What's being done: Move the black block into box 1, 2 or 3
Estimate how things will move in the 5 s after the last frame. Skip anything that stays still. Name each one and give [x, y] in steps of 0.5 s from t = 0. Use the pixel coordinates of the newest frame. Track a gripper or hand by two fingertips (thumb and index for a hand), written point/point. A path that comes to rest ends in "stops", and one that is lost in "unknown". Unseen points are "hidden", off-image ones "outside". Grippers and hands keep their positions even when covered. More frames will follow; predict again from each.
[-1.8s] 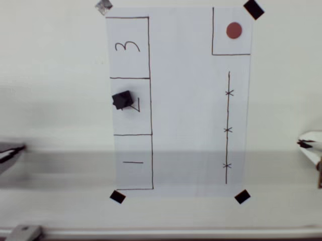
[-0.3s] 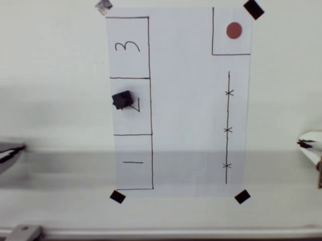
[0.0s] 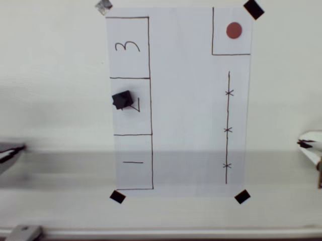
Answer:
black block: [122, 100] [122, 100] [122, 100] [122, 100] [122, 100] [122, 100] [122, 100] [123, 100] [165, 132] [225, 166] [227, 168]
human hand: outside outside outside outside outside outside [122, 85]/[112, 118] [126, 89]/[123, 117] [171, 121]/[163, 141] [223, 155]/[215, 178] [192, 102]/[180, 123]

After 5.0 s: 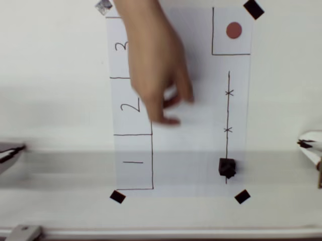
gripper: [301, 143]/[301, 143] [301, 143]/[301, 143] [301, 143]/[301, 143] [301, 143]/[301, 143] [306, 149]/[307, 141] [293, 171]/[294, 159] [274, 176]/[274, 158] [251, 178]/[250, 155] [239, 177]/[238, 153] [231, 177]/[229, 154] [229, 179]/[227, 156]

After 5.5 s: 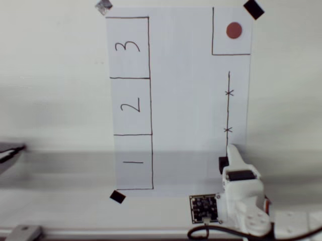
black block: [227, 166] [227, 166] [223, 169] [211, 167] [182, 150] [151, 123] [136, 107] [137, 107] [137, 107] [134, 102] [134, 103]
gripper: [233, 175]/[232, 152] [232, 175]/[230, 152] [231, 175]/[231, 166] [217, 177]/[217, 167] [184, 161]/[186, 151] [153, 134]/[156, 124] [139, 120]/[142, 110] [139, 120]/[141, 110] [140, 119]/[143, 109] [139, 119]/[143, 101] [141, 119]/[146, 98]

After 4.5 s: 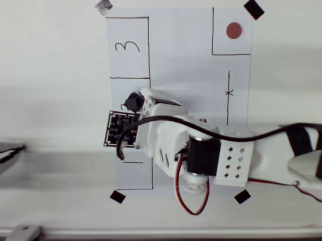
gripper: [139, 119]/[143, 101] [141, 119]/[146, 98] [147, 139]/[152, 118] [196, 173]/[196, 172] [258, 175]/[258, 175] [285, 160]/[285, 160] [287, 155]/[287, 155] [287, 151]/[287, 151] [300, 147]/[300, 147] stops

